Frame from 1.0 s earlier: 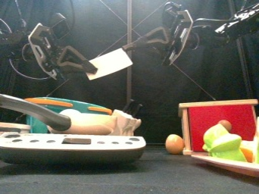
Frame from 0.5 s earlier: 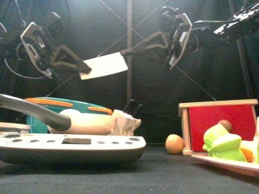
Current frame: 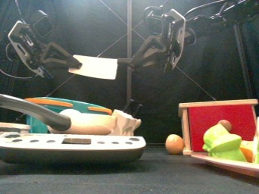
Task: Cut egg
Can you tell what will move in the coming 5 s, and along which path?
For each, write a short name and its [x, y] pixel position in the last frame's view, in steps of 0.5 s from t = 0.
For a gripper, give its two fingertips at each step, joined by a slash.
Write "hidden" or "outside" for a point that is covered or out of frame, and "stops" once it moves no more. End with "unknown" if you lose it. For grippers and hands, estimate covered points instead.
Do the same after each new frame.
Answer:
white cleaver with dark handle: [98, 66] [88, 65] [83, 82] [77, 90] [74, 93] [74, 93] [74, 93] [74, 94] [75, 96] [78, 99] [80, 100]
robot's left gripper: [79, 61]/[76, 55] [69, 58]/[63, 52] [61, 74]/[53, 68] [56, 80]/[48, 75] [53, 89]/[45, 84] [50, 87]/[41, 81] [52, 88]/[43, 82] [52, 88]/[44, 83] [52, 90]/[43, 85] [56, 95]/[48, 91] [60, 93]/[53, 89]
robot's right gripper: [136, 55]/[136, 62] [130, 59]/[131, 65] [128, 70]/[129, 76] [127, 80]/[128, 86] [125, 82]/[126, 88] [124, 79]/[126, 85] [124, 79]/[125, 85] [124, 79]/[125, 86] [124, 83]/[126, 89] [125, 86]/[127, 91] [126, 87]/[128, 93]

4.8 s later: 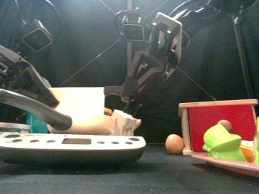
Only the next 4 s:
white cleaver with dark handle: [79, 101] [82, 99] [85, 101] [87, 104] [87, 106] [87, 108] [87, 110] [88, 113] [88, 115]
robot's left gripper: [58, 94]/[51, 90] [62, 93]/[55, 89] [67, 91]/[61, 87] [69, 97]/[63, 94] [69, 100]/[62, 96] [69, 102]/[63, 99] [69, 104]/[62, 101] [69, 109]/[62, 107] [69, 109]/[62, 106]
robot's right gripper: [126, 86]/[127, 92] [128, 88]/[129, 93] [132, 87]/[133, 92] [133, 89]/[134, 94] [133, 89]/[134, 94] [134, 93]/[135, 98] [134, 96]/[135, 101] [134, 100]/[135, 104] [133, 99]/[134, 103]

